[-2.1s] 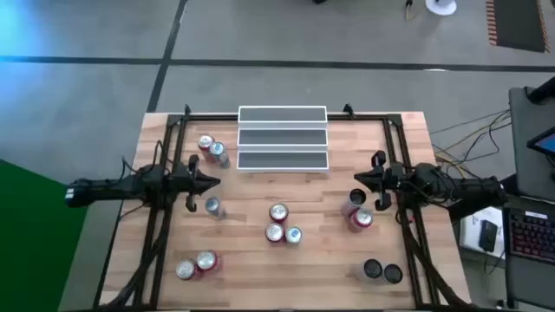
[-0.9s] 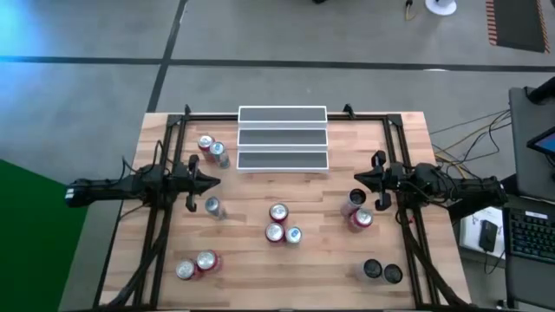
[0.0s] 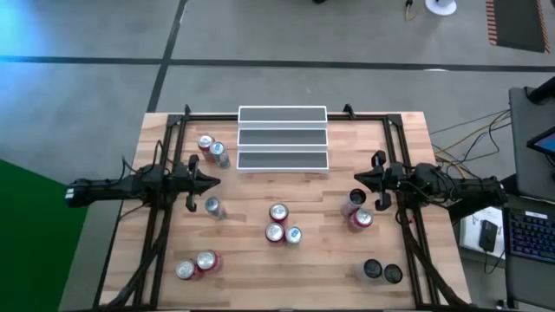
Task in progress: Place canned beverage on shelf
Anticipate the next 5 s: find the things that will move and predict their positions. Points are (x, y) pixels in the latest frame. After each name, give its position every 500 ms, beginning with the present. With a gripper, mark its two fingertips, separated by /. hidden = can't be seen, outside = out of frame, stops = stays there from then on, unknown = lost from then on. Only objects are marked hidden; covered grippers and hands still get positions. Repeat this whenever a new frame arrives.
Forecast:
robot's left gripper: (221, 182)/(221, 182) (221, 182)/(221, 182) (221, 179)/(221, 179) (217, 174)/(217, 174) (213, 156)/(213, 157) (216, 151)/(217, 154) (217, 145)/(221, 150) (222, 149)/(226, 154) (225, 150)/(229, 156) (226, 152)/(230, 157) (228, 160)/(232, 165)
robot's right gripper: (350, 179)/(350, 179) (353, 175)/(353, 175) (355, 171)/(355, 171) (355, 157)/(355, 157) (355, 154)/(355, 154) (357, 150)/(358, 150) (356, 168)/(363, 163) (352, 194)/(363, 183) (352, 205)/(366, 195) (351, 203)/(363, 194) (349, 203)/(359, 195)

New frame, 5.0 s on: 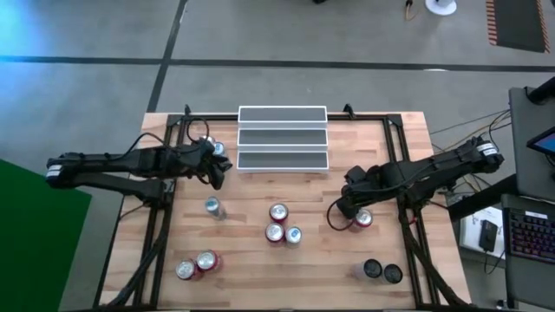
tall silver can with black lid: hidden (348, 196) (330, 178) (315, 152) (316, 129) (324, 124) (324, 121) (322, 107) stops
robot's left gripper: (228, 161)/(232, 166) (233, 157)/(236, 162) (242, 142)/(245, 149) (235, 150)/(239, 156) (228, 161)/(233, 165) (228, 162)/(233, 167) (228, 162)/(232, 166) (225, 163)/(230, 167) (225, 163)/(229, 168) (226, 166)/(231, 170) (228, 166)/(233, 171)
robot's right gripper: (348, 202)/(359, 194) (342, 197)/(352, 189) (329, 181)/(338, 171) (313, 160)/(319, 148) (314, 129)/(320, 117) (321, 120)/(328, 109) (321, 115)/(328, 105) (320, 108)/(328, 98) (317, 103)/(325, 93) stops

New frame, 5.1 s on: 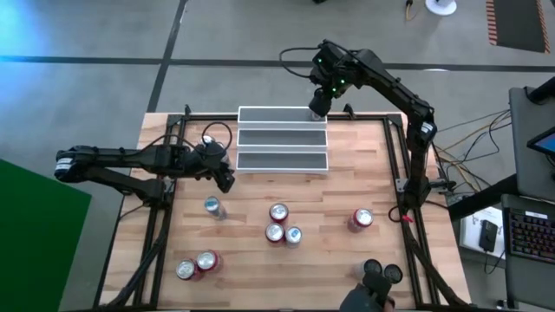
robot's left gripper: (229, 166)/(233, 171) (229, 164)/(234, 169) (229, 161)/(235, 166) (228, 151)/(234, 155) (225, 151)/(233, 157) (246, 152)/(252, 161) (262, 166)/(265, 178) (283, 188)/(286, 200) (291, 201)/(295, 211) (294, 201)/(299, 213) (294, 200)/(299, 213)
robot's right gripper: (317, 103)/(324, 93) (314, 104)/(323, 91) (312, 98)/(323, 84) (317, 84)/(331, 70) (329, 95)/(342, 81) (344, 157)/(354, 140) (365, 231)/(375, 214) (395, 276)/(401, 254) (396, 274)/(411, 259) (391, 285)/(403, 269) (388, 280)/(401, 265)

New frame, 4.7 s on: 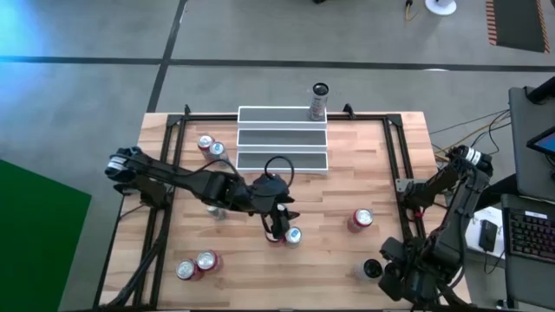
tall silver can with black lid: (387, 274) (387, 274) (383, 266) (375, 248) (367, 231) (348, 208) (324, 191) (303, 178) (301, 183) (299, 188) (299, 193)
robot's left gripper: (294, 201)/(299, 214) (292, 198)/(298, 211) (289, 194)/(294, 206) (282, 181)/(287, 194) (272, 180)/(278, 192) (264, 175)/(269, 188) (249, 169)/(255, 180) (237, 167)/(241, 178) (227, 158)/(231, 169) (234, 150)/(239, 160) (241, 151)/(248, 160)
robot's right gripper: (389, 283)/(401, 267) (389, 279)/(401, 264) (394, 277)/(403, 265) (395, 253)/(402, 240) (375, 235)/(382, 222) (353, 210)/(361, 199) (329, 194)/(335, 182) (305, 176)/(310, 164) (298, 162)/(305, 151) (302, 168)/(306, 157) (306, 193)/(306, 180)

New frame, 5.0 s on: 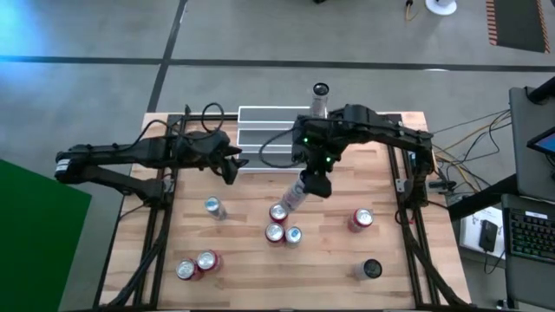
tall silver can with black lid: (297, 193) (317, 197) (331, 192) (323, 157) (319, 135) (320, 133) (320, 132) stops
robot's right gripper: (305, 191)/(306, 179) (331, 207)/(331, 194) (334, 195)/(334, 181) (328, 148)/(331, 136) (319, 135)/(322, 123) (320, 133)/(323, 121) (321, 134)/(325, 122) (322, 134)/(325, 122) (321, 132)/(324, 118) (319, 126)/(325, 110) (326, 108)/(339, 94)

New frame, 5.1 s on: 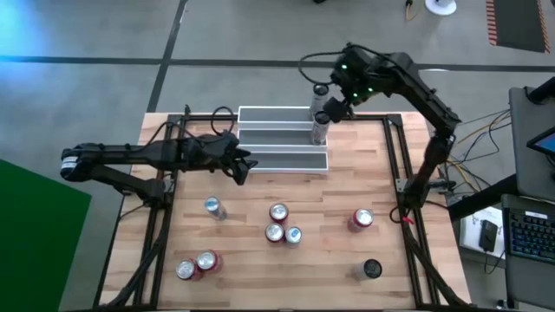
tall silver can with black lid: (368, 270) (368, 270) (368, 270) (368, 270) (368, 270) hidden hidden hidden (340, 224) (330, 171) (321, 158)
robot's left gripper: (250, 154)/(257, 162) (250, 151)/(256, 161) (263, 164)/(265, 173) (261, 157)/(265, 164) (272, 166)/(277, 175) (282, 172)/(287, 182) (279, 170)/(284, 181) (274, 169)/(279, 179) (264, 161)/(270, 171) (253, 158)/(259, 169) (249, 155)/(255, 166)
robot's right gripper: (329, 110)/(343, 97) (343, 162)/(359, 152) (361, 231)/(375, 217) (376, 271)/(393, 258) (378, 282)/(382, 258) (375, 282)/(373, 259) (373, 284)/(371, 262) (367, 278)/(369, 263) (345, 230)/(349, 216) (332, 178)/(340, 167) (316, 162)/(323, 151)

